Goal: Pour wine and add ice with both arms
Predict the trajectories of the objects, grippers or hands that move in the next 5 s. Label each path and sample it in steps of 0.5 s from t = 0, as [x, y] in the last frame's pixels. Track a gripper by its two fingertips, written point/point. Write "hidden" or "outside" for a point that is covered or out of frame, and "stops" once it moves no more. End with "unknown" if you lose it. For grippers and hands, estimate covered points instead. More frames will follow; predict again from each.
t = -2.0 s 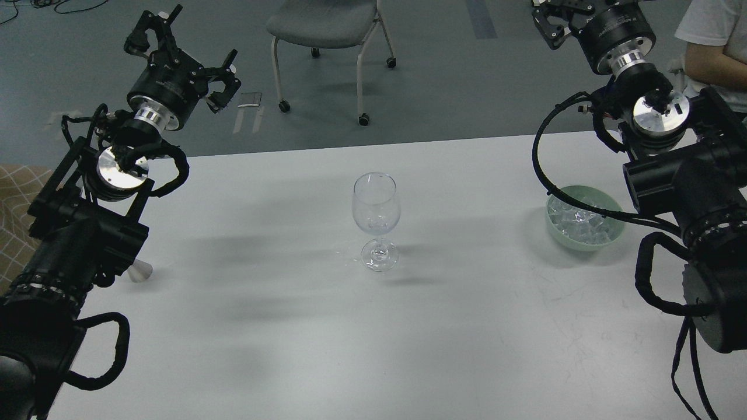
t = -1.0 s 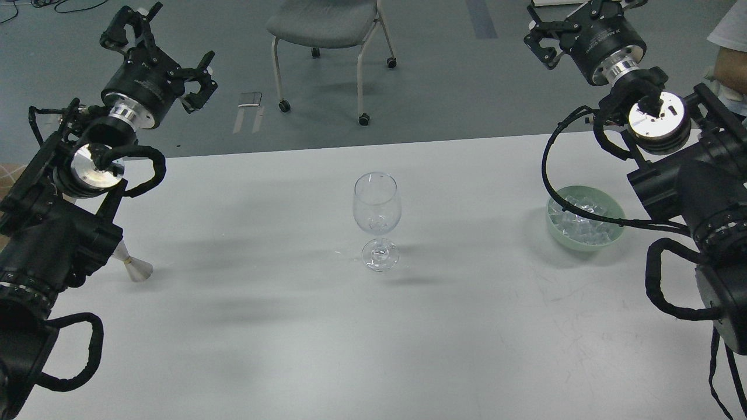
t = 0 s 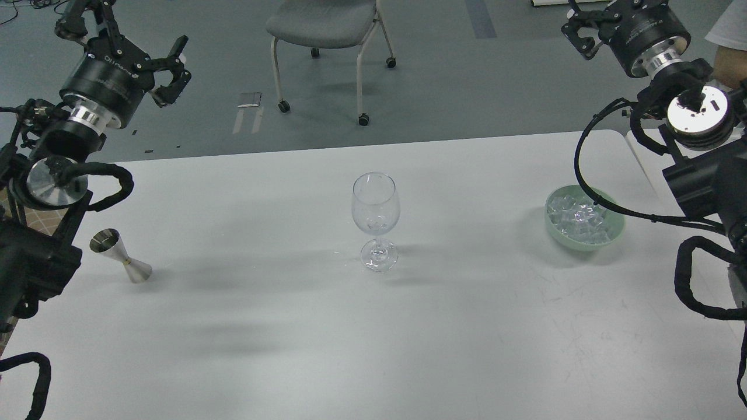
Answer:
robot's left gripper: outside/[177, 38] [49, 66]/[122, 107] [10, 206]/[87, 225] [115, 284]/[173, 296] [125, 275]/[174, 281] [94, 284]/[144, 284] [74, 285]/[133, 284] [72, 278]/[131, 276] [83, 268]/[138, 266] [95, 258]/[144, 255] [106, 239]/[138, 238]
robot's right gripper: outside outside/[578, 8] outside/[589, 21] outside/[588, 36] [654, 2]/[596, 43] [654, 6]/[597, 47] [658, 7]/[600, 48] [660, 6]/[602, 47] [664, 7]/[605, 47] [665, 12]/[607, 52] [665, 14]/[608, 54]

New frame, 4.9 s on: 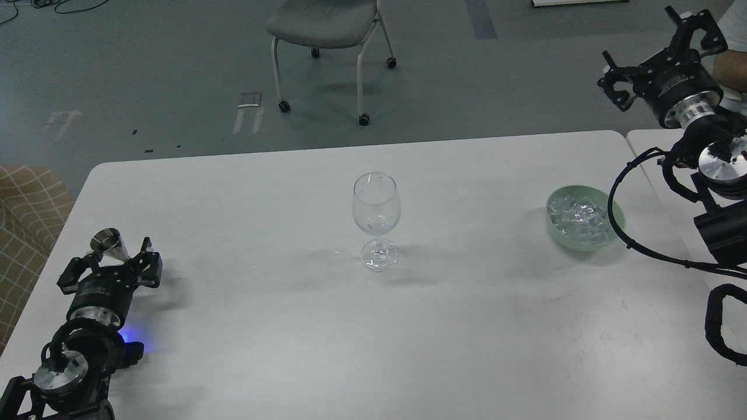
steel jigger: [123, 255] [123, 255] [120, 253] [115, 243] [114, 203] [161, 168] [225, 155] [276, 143] [314, 152] [329, 154] [338, 155]
robot's left gripper: [107, 241]/[141, 239] [109, 238]/[131, 237] [113, 236]/[130, 236] [115, 234]/[123, 234] [112, 194]/[119, 194] [166, 157]/[173, 158] [233, 142]/[240, 144] [283, 125]/[289, 128] [327, 142]/[333, 146] [339, 145]/[344, 150] [346, 141]/[351, 146]
robot's right gripper: [665, 13]/[608, 54] [665, 15]/[608, 55] [664, 16]/[607, 56] [664, 16]/[607, 56] [672, 15]/[615, 56] [672, 19]/[615, 60] [686, 24]/[627, 64] [685, 27]/[627, 67] [685, 31]/[627, 71] [687, 31]/[629, 70] [695, 28]/[636, 67]

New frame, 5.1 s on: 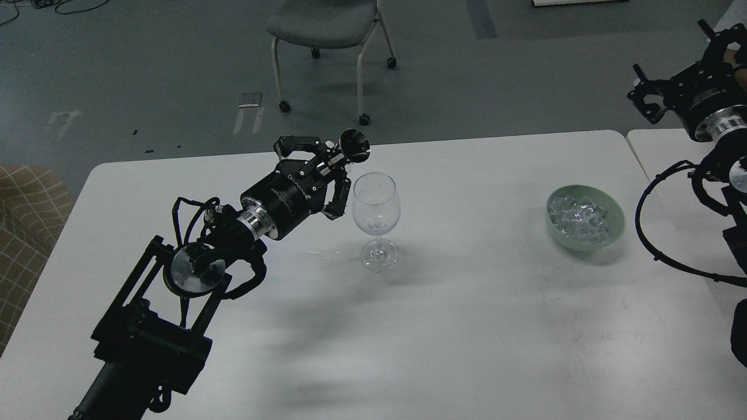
steel jigger: [340, 155] [342, 154] [337, 145] [339, 137] [343, 127] [348, 118] [342, 119] [344, 114] [347, 110] [323, 102] [224, 121]
robot's left gripper: [348, 142]/[352, 148] [349, 140]/[352, 147] [345, 131]/[347, 137] [340, 122]/[342, 129] [335, 106]/[336, 113] [352, 95]/[353, 101] [347, 92]/[346, 98] [350, 87]/[349, 93] [353, 80]/[351, 86] [351, 71]/[350, 78] [197, 101]/[203, 107]
robot's right gripper: [699, 27]/[639, 66] [705, 27]/[644, 66] [704, 26]/[643, 66] [716, 22]/[652, 61] [716, 20]/[652, 59] [716, 16]/[652, 55] [720, 15]/[655, 55] [720, 14]/[655, 54] [726, 12]/[660, 51] [725, 15]/[660, 54] [731, 20]/[666, 60]

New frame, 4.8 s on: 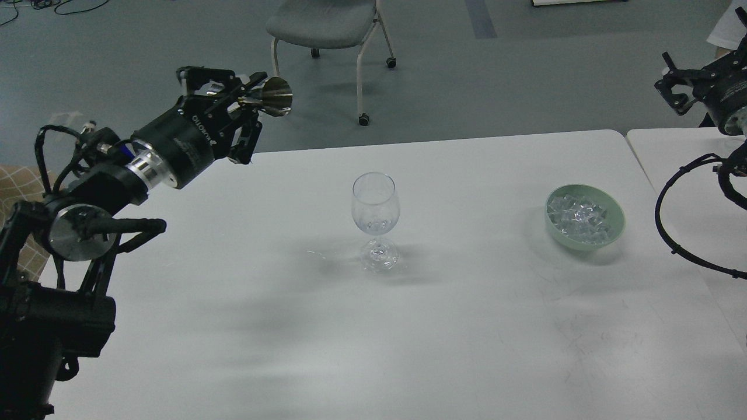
steel jigger: [257, 97] [150, 173] [132, 218] [145, 229] [148, 230] [152, 233] stops
robot's left gripper: [260, 78]/[264, 85] [116, 163]/[122, 166] [141, 219]/[148, 220] [141, 216]/[155, 219] [140, 212]/[158, 215] [131, 206]/[162, 212] [113, 193]/[165, 204] [77, 131]/[139, 150] [78, 66]/[142, 106] [82, 14]/[149, 56] [31, 22]/[109, 54]
robot's right gripper: [735, 15]/[668, 55] [728, 37]/[665, 75] [732, 37]/[670, 76] [735, 36]/[672, 75] [735, 35]/[672, 74] [735, 35]/[672, 74] [734, 36]/[671, 75] [733, 36]/[670, 75] outside/[689, 34] outside/[664, 24] [587, 33]/[638, 34]

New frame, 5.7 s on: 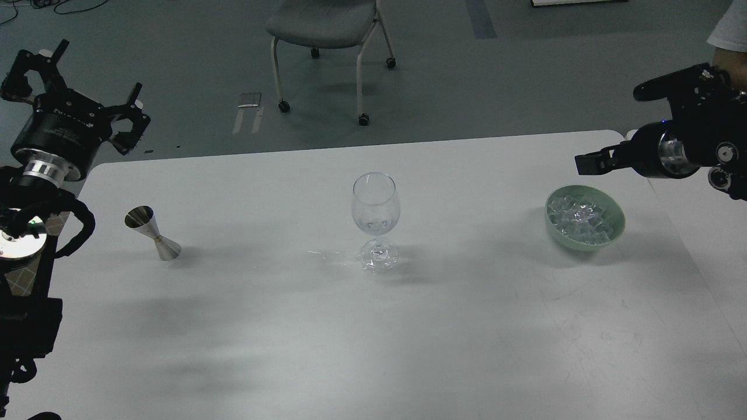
clear ice cube: [578, 218] [578, 218] [578, 218] [578, 218] [579, 213] [581, 172] [561, 109] [476, 41] [406, 105] [374, 144] [364, 158]
robot's left gripper: [66, 45]/[133, 84] [66, 64]/[132, 100] [68, 73]/[133, 108] [67, 81]/[130, 115] [65, 82]/[128, 116] [64, 81]/[128, 115] [73, 83]/[135, 117] [65, 79]/[129, 114] [58, 76]/[122, 112] stops
robot's right gripper: [581, 167]/[619, 156] [575, 216]/[610, 205] [571, 223]/[600, 213] [573, 218]/[590, 212] [583, 218]/[587, 217] [583, 184]/[588, 183] [563, 111]/[568, 110] [471, 40]/[477, 38] [406, 108]/[413, 105] [365, 157]/[372, 154] [363, 156]/[372, 152]

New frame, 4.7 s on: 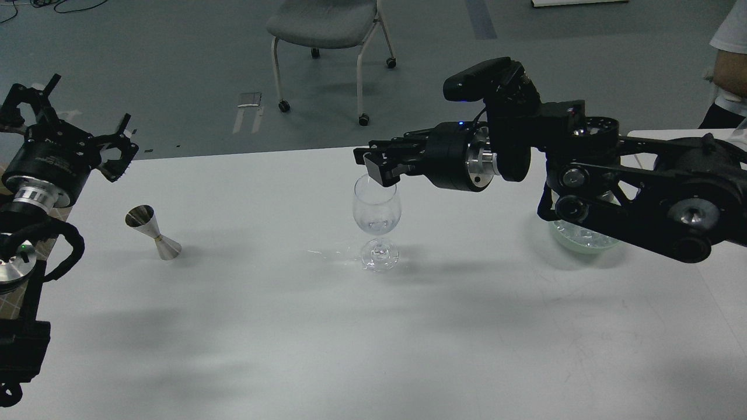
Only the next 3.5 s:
clear ice cube: [361, 160] [368, 182] [375, 219] stops
robot's left gripper: [57, 78]/[122, 114] [57, 79]/[121, 115] [57, 80]/[121, 115] [57, 80]/[121, 115] [75, 68]/[137, 105] [68, 64]/[134, 100] [60, 62]/[127, 97] [92, 52]/[154, 86]
robot's right gripper: [361, 159]/[368, 155] [358, 159]/[374, 152] [352, 165]/[383, 150] [351, 46]/[397, 51] outside outside outside/[556, 6] outside/[543, 8]

